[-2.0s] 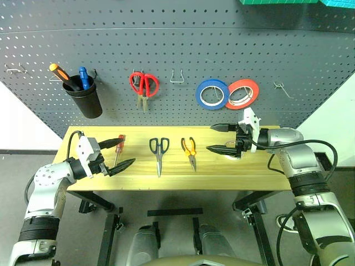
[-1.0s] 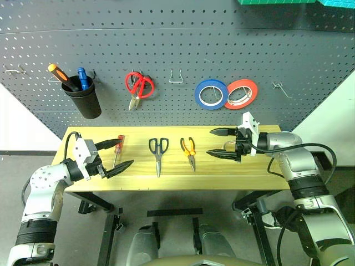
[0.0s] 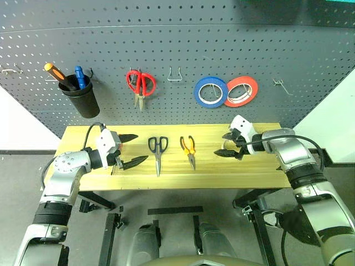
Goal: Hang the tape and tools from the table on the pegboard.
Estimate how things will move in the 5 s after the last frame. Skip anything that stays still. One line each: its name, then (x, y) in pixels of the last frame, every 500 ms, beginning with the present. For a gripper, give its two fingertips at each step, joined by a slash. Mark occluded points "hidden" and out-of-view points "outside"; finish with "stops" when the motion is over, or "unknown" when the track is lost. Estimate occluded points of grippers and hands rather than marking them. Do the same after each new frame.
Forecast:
white tape roll: (231, 149) (234, 141) (235, 132) (235, 129) (236, 131) (237, 133) (259, 108) (288, 73) (271, 74) (256, 75) (251, 78)
orange-handled pliers: (189, 151) (189, 144) (188, 136) (188, 133) (188, 133) (189, 133) (187, 142) (180, 146) (174, 147) stops
blue-handled scissors: (158, 152) (157, 145) (154, 138) (154, 135) (154, 135) (155, 135) (155, 144) (148, 151) (143, 152) stops
red-handled screwdriver: (117, 151) (113, 144) (109, 137) (107, 134) (107, 134) (108, 133) (110, 143) (104, 153) (99, 157) (99, 157) hidden
left gripper: (139, 136)/(149, 156) (149, 136)/(159, 155) (158, 135)/(169, 154) (163, 135)/(172, 154) (160, 134)/(170, 154) (156, 133)/(166, 154) (157, 108)/(167, 133) (164, 96)/(174, 121) (167, 93)/(178, 117) (166, 92)/(179, 115) (171, 88)/(184, 111)
right gripper: (222, 137)/(214, 152) (226, 133)/(217, 147) (231, 130)/(221, 144) (231, 132)/(225, 143) (232, 136)/(228, 142) (234, 139)/(231, 143) (252, 118)/(248, 122) (276, 83)/(272, 87) (261, 81)/(257, 85) (249, 82)/(243, 87) (257, 82)/(240, 100)

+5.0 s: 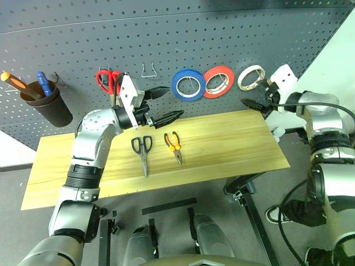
white tape roll: (251, 78) (251, 79) (261, 77) (278, 65) (290, 59) (291, 59) (294, 59) (297, 60) (301, 60) hidden hidden
orange-handled pliers: (174, 147) (176, 147) (179, 145) (182, 137) (185, 134) (185, 132) (187, 130) (188, 127) (189, 106) (181, 70) (172, 34)
blue-handled scissors: (143, 152) (144, 153) (147, 149) (149, 141) (151, 136) (151, 136) (152, 136) (153, 135) (153, 137) (150, 144) (147, 150)
red-handled screwdriver: hidden (102, 157) (104, 153) (103, 143) (103, 137) (104, 137) (105, 136) (107, 135) (107, 137) (105, 144) (102, 152)
left gripper: (171, 88)/(184, 111) (153, 110)/(166, 129) (139, 122)/(152, 138) (135, 129)/(146, 145) (139, 128)/(151, 144) (138, 127)/(151, 144) (135, 127)/(148, 144) (133, 127)/(146, 143) (126, 116)/(140, 135) (118, 95)/(133, 116) (110, 74)/(127, 96)
right gripper: (257, 82)/(240, 100) (234, 111)/(218, 122) (213, 118)/(197, 126) (197, 118)/(181, 125) (190, 121)/(174, 128) (188, 124)/(175, 131) (189, 125)/(179, 130) (189, 126)/(183, 129) (188, 106)/(182, 109) (178, 69)/(172, 71) (169, 31)/(162, 33)

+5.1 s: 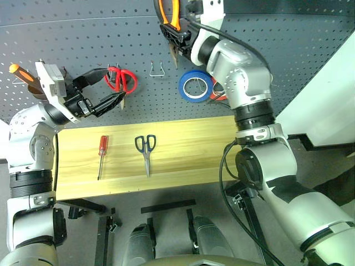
white tape roll: hidden (258, 83) (258, 83) (259, 84) (267, 87) (272, 89) (279, 91) (284, 89) (292, 84) (297, 80) (290, 78)
orange-handled pliers: (171, 27) (157, 32) (156, 48) (157, 63) (167, 66) (173, 66) (179, 65) (182, 62) (185, 56) (186, 49) (179, 49)
blue-handled scissors: (146, 151) (146, 152) (146, 152) (147, 152) (152, 152) (155, 151) (159, 150) (161, 148) (162, 145) (162, 142) (158, 143)
red-handled screwdriver: (102, 154) (103, 154) (103, 154) (104, 154) (110, 152) (114, 150) (118, 148) (120, 145) (119, 142) (118, 139) (115, 140)
left gripper: (109, 70)/(126, 93) (105, 71)/(124, 92) (104, 73)/(122, 94) (103, 76)/(121, 96) (104, 92)/(122, 110) (106, 129)/(123, 141) (114, 137)/(134, 145) (130, 146)/(157, 147) (143, 147)/(168, 148) (148, 150)/(169, 151) (150, 151)/(162, 151)
right gripper: (167, 24)/(160, 25) (154, 30)/(148, 32) (153, 49)/(147, 51) (158, 52)/(147, 57) (185, 38)/(157, 52) (176, 103)/(163, 116) (180, 121)/(170, 137) (196, 128)/(196, 151) (201, 117)/(202, 140) (204, 115)/(205, 136) (206, 113)/(206, 135)

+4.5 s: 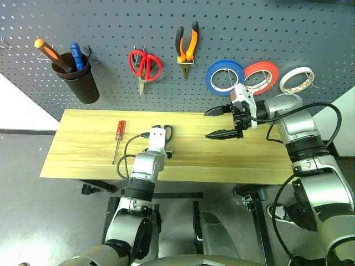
white tape roll: (297, 80) (290, 78) (283, 75) (286, 76) (289, 78) (290, 82) hidden hidden hidden hidden hidden
orange-handled pliers: (186, 49) (179, 49) (172, 49) (175, 49) (178, 50) (181, 56) (180, 62) (179, 63) (177, 65) (179, 63) (185, 58)
blue-handled scissors: (162, 142) (158, 143) (154, 144) (144, 133) (135, 116) (132, 88) (134, 79) (136, 83) (138, 87) (141, 86) (144, 81)
red-handled screwdriver: (118, 139) (115, 140) (111, 142) (112, 142) (114, 141) (117, 144) (117, 147) hidden hidden (118, 147) (120, 143)
left gripper: (148, 150)/(169, 151) (150, 151)/(162, 151) (152, 152)/(156, 152) (141, 145)/(145, 146) (131, 134)/(135, 135) (128, 111)/(134, 113) (129, 102)/(135, 104) (127, 101)/(142, 103) (124, 99)/(148, 103) (118, 104)/(142, 109) (107, 116)/(130, 119)
right gripper: (204, 115)/(205, 136) (206, 113)/(206, 135) (207, 112)/(208, 135) (206, 104)/(206, 128) (205, 94)/(205, 119) (208, 84)/(207, 109) (212, 70)/(211, 96) (211, 72)/(209, 98) (210, 74)/(208, 101) (202, 83)/(201, 109) (186, 97)/(185, 120)

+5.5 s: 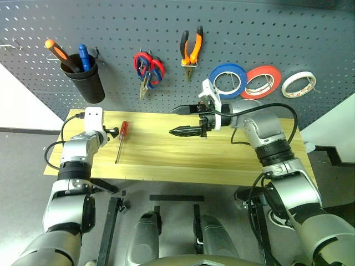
white tape roll: (299, 85) (296, 74) (287, 69) (288, 69) (292, 70) (295, 74) (289, 79) (283, 84) (280, 87) hidden hidden
orange-handled pliers: (191, 53) (181, 42) (170, 40) (172, 40) (176, 41) (180, 43) (180, 49) (179, 55) (178, 59) (178, 61) (177, 65)
blue-handled scissors: (148, 75) (138, 69) (128, 70) (128, 69) (132, 68) (137, 70) (138, 75) (139, 80) (139, 83) (140, 85) (141, 88)
red-handled screwdriver: (121, 139) (113, 136) (106, 138) (104, 143) (106, 149) (101, 130) (87, 90) (72, 49) (66, 33) (78, 59) (85, 75)
left gripper: (95, 129)/(118, 130) (102, 129)/(122, 130) (100, 133)/(112, 133) (101, 135)/(107, 135) (103, 140)/(109, 140) (98, 120)/(105, 120) (83, 78)/(90, 77) (68, 36)/(76, 35) (59, 15)/(70, 15) (58, 29)/(81, 34) (74, 57)/(102, 65)
right gripper: (170, 111)/(169, 132) (189, 116)/(185, 134) (194, 118)/(192, 138) (189, 111)/(190, 133) (182, 96)/(182, 119) (189, 63)/(190, 90) (193, 54)/(192, 81) (197, 46)/(195, 73) (200, 43)/(198, 70) (205, 53)/(202, 78) (212, 71)/(209, 93)

